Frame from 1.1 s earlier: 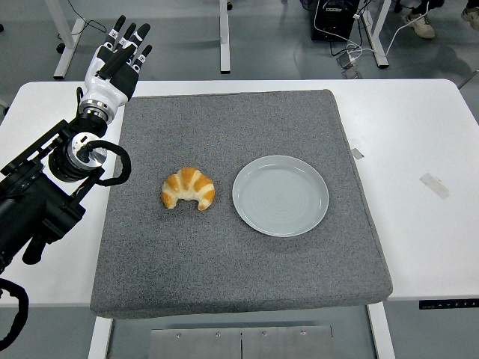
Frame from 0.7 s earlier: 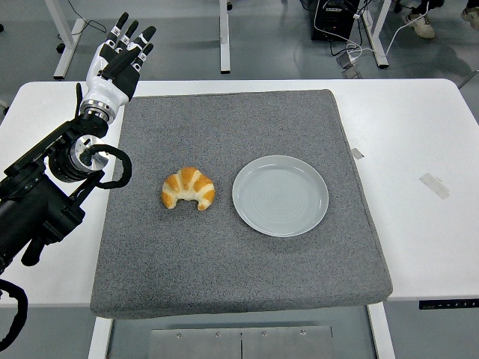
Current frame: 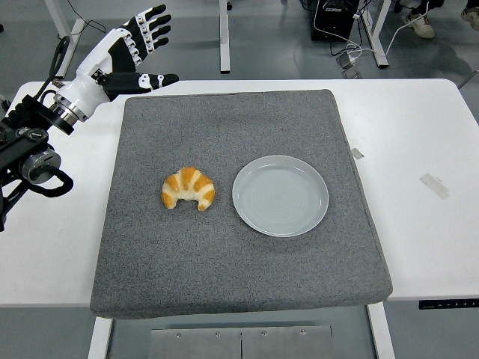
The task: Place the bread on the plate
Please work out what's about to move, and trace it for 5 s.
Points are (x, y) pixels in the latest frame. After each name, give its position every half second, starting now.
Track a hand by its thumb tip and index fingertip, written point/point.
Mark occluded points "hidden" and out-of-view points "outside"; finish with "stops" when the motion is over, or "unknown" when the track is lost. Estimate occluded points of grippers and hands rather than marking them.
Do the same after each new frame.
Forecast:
golden croissant: (189, 188) (189, 188) (189, 188) (189, 188) (189, 188) (189, 188) (187, 188) (185, 188) (211, 153) (263, 119) (302, 127)
black and white robot hand: (177, 78)/(165, 7) (184, 140)/(206, 73) (162, 178)/(199, 122) (158, 198)/(201, 149) (179, 209)/(223, 164) (179, 208)/(219, 173) (184, 202)/(214, 179) (188, 193)/(208, 182) (216, 154)/(232, 141) (265, 117)/(280, 97) (305, 126)/(321, 106)

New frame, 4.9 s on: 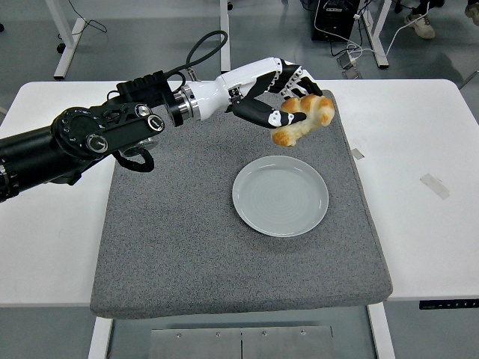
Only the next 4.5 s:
golden croissant: (303, 119) (297, 158) (277, 170) (268, 175) (259, 178) (255, 177) (254, 175) (260, 179) stops
black and white robot hand: (305, 117)/(321, 95) (301, 158)/(320, 144) (282, 172)/(301, 162) (273, 179)/(292, 169) (265, 181)/(282, 172) (260, 180)/(277, 170) (259, 178)/(278, 165) (261, 175)/(290, 142) (271, 139)/(293, 82) (246, 80)/(240, 19)

